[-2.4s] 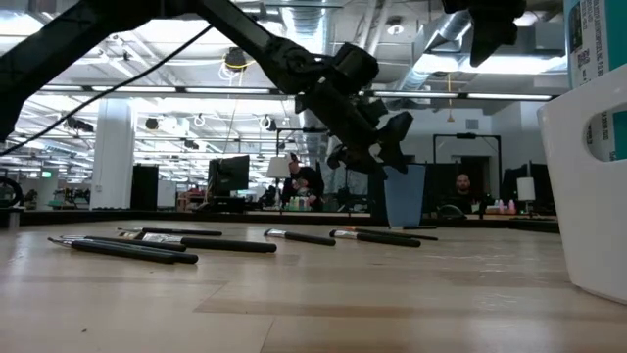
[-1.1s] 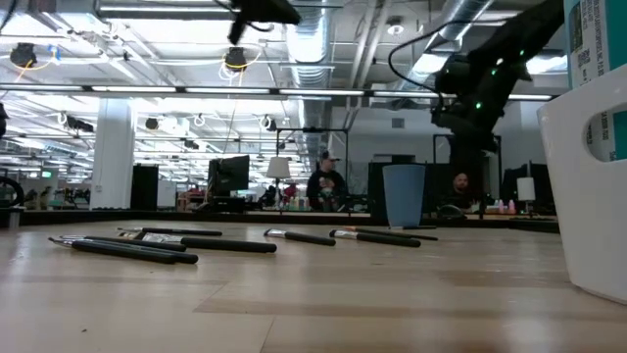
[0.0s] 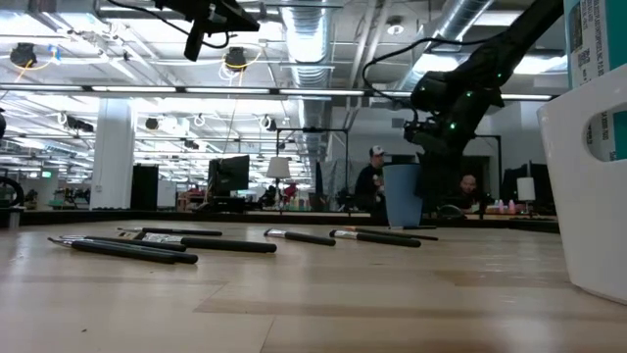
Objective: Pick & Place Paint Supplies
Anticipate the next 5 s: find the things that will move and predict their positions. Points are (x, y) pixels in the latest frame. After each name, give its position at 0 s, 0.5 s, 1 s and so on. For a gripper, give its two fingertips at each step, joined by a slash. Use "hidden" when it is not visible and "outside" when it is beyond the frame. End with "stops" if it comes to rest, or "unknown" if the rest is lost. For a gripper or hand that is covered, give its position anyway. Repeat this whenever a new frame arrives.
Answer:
thin black paintbrush: (394, 233) (394, 233) (394, 233) (394, 233) (394, 233) (394, 233) (394, 233) (394, 233) (403, 234) (415, 234) (385, 201)
black paintbrush with orange bristles: (379, 233) (379, 233) (379, 233) (379, 233) (379, 233) (379, 233) (379, 233) (379, 233) (373, 234) (366, 234) (361, 234)
robot's left gripper: (259, 28)/(259, 28) (261, 22)/(261, 22) (262, 19)/(262, 18) (262, 17)/(262, 16) (262, 14)/(262, 14) (262, 10)/(262, 10) (262, 10)/(262, 10) (262, 10)/(262, 10) (262, 10)/(262, 10) (262, 8)/(262, 7) (261, 4)/(261, 4)
robot's right gripper: (414, 197)/(418, 198) (389, 211)/(394, 212) (388, 224)/(396, 224) (395, 229)/(404, 229) (396, 209)/(402, 210) (383, 217)/(388, 217) (378, 214)/(384, 214) (379, 219)/(385, 219) (381, 241)/(386, 240) (391, 243)/(392, 243) (357, 187)/(357, 187)

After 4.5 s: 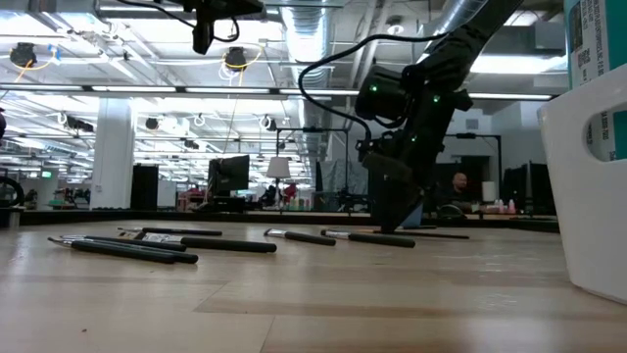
thin black paintbrush: (415, 234) (385, 201) (358, 142) (379, 119) (391, 128) (393, 135) (394, 137) (398, 171) (400, 192) stops
black paintbrush with orange bristles: (366, 234) (361, 234) (366, 234) (379, 234) (394, 233) (409, 233) (426, 233) (442, 234) (457, 235) (471, 235) (486, 235)
robot's left gripper: (262, 8)/(262, 7) (261, 4)/(261, 4) (261, 4)/(261, 3) outside outside outside outside (260, 2)/(260, 1) (259, 9)/outside stops
robot's right gripper: (391, 243)/(392, 243) (357, 187)/(357, 187) (338, 131)/(338, 131) (374, 96)/(374, 96) (387, 124)/(387, 124) (390, 129)/(390, 129) (391, 132)/(391, 132) (391, 132)/(391, 132) (390, 115)/(395, 116) (463, 150)/(469, 152) (463, 213)/(485, 213)

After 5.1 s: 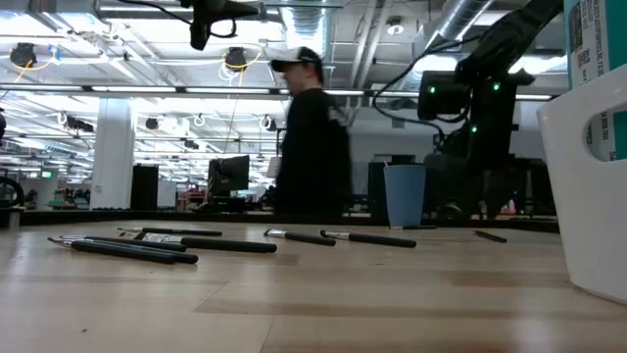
thick black brush with silver ferrule: (368, 238) (368, 238) (368, 238) (367, 238) (366, 238) (367, 238) (367, 238) (367, 238) (393, 235) (424, 230) (434, 229)
black paintbrush with orange bristles: (489, 235) (492, 235) (432, 235) (373, 235) (313, 234) (310, 234) (310, 234) (310, 234) (327, 233) (349, 230) (362, 229)
robot's left gripper: (258, 10)/outside (259, 7)/outside (258, 6)/outside (258, 5)/outside (260, 89)/(266, 76) (291, 150)/(292, 138) (292, 202)/(288, 196) (292, 223)/(290, 222) (285, 241)/(283, 241) (291, 205)/(291, 205) (302, 134)/(302, 134)
robot's right gripper: (467, 222)/(489, 221) (478, 245)/(486, 244) (455, 218)/(456, 218) (404, 127)/(404, 127) (423, 152)/(425, 153) (429, 158)/(436, 161) (429, 157)/(436, 161) (429, 156)/(435, 160) (424, 153)/(430, 157) (422, 158)/(428, 161) (415, 201)/(425, 200)

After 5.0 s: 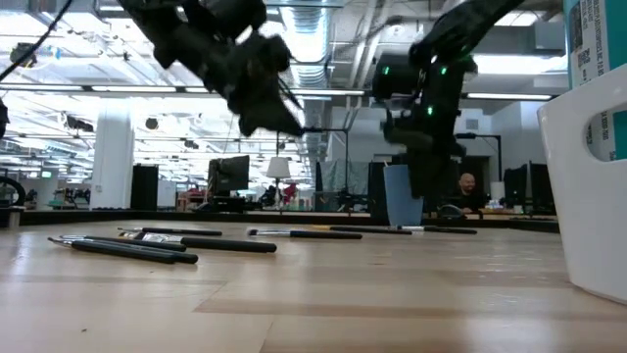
thick black brush with silver ferrule: (434, 229) (436, 230) (438, 230) (404, 186) (385, 132) (387, 126) (392, 143) hidden hidden hidden hidden
black paintbrush with orange bristles: (362, 229) (374, 228) (386, 227) (356, 227) (339, 226) (332, 226) (327, 225) stops
robot's left gripper: (302, 134)/(302, 134) (293, 69)/(293, 69) (291, 70)/(291, 70) (290, 72)/(290, 72) (290, 71)/(290, 71) (290, 71)/(290, 71) (290, 71)/(290, 71) (290, 72)/(290, 71) (289, 77)/(291, 73) (349, 144)/(357, 138) (388, 167)/(397, 162)
robot's right gripper: (415, 201)/(425, 200) (434, 219)/(441, 217) (449, 243)/(449, 242) (423, 211)/(423, 211) (382, 123)/(382, 123) (396, 130)/(397, 130) (397, 147)/(397, 147) (402, 141)/(403, 141) (430, 136)/(437, 139) (439, 78)/(445, 88) (452, 44)/(455, 56)

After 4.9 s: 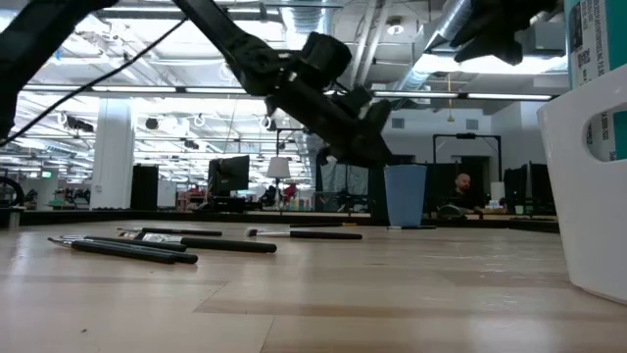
black paintbrush with orange bristles: (322, 225) (322, 225) (322, 225) (322, 225) (322, 225) (322, 225) (323, 225) (324, 225) (328, 220) (333, 215) (340, 217)
robot's left gripper: (385, 166)/(394, 162) (385, 179)/(395, 175) (369, 167)/(369, 167) (318, 184)/(318, 184) (317, 183)/(324, 181) (307, 193)/(315, 190) (298, 214)/(306, 212) (296, 225)/(303, 224) (293, 232)/(293, 232) (305, 216)/(305, 216) (320, 226)/(320, 226)

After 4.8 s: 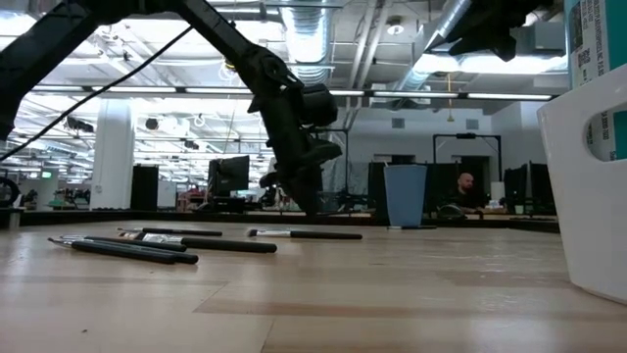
black paintbrush with orange bristles: (336, 212) (346, 224) (355, 223) (363, 212) (371, 201) (361, 179) (348, 155) (334, 130) (328, 126) (330, 125) (350, 100)
small black brush: (412, 227) (412, 227) (418, 228) (428, 229) (437, 229) (440, 229) (441, 229) (442, 229) (437, 229) (430, 228) (420, 227)
robot's left gripper: (313, 214)/(313, 214) (325, 227)/(325, 227) (323, 227)/(323, 227) (344, 214)/(344, 214) (344, 197)/(344, 197) (360, 209)/(360, 208) (348, 158)/(348, 158) (304, 130)/(304, 130) (299, 128)/(299, 128) (299, 127)/(299, 127) (330, 104)/(330, 104)
robot's right gripper: (445, 43)/(448, 54) (446, 40)/(448, 51) (446, 39)/(448, 51) (447, 35)/(449, 47) (453, 50)/(456, 60) (457, 73)/(461, 80) (468, 152)/(480, 153) (463, 203)/(481, 205) (442, 230)/(461, 232) (437, 218)/(456, 221) (398, 108)/(410, 120)

